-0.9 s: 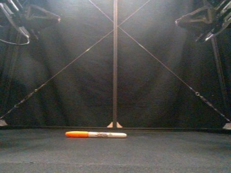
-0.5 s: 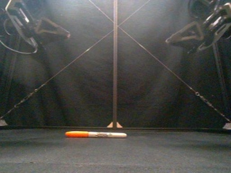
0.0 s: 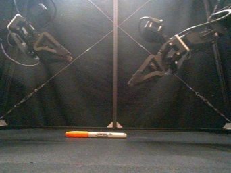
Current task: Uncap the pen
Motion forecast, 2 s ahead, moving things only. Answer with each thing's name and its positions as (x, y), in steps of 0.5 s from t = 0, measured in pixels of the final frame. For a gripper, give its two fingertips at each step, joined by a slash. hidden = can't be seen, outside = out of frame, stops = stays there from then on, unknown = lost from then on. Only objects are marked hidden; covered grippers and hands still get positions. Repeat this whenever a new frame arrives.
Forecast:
marker pen with orange cap: (96, 135) (96, 135) (97, 135) (104, 106) (107, 98)
robot's left gripper: (74, 57)/(69, 49) (70, 66)/(63, 56) (71, 68)/(65, 58) (90, 80)/(88, 75) (100, 93)/(100, 91)
robot's right gripper: (132, 78)/(130, 81) (111, 111)/(113, 113) (115, 130)/(115, 129) (121, 102)/(122, 103) (125, 92)/(125, 94)

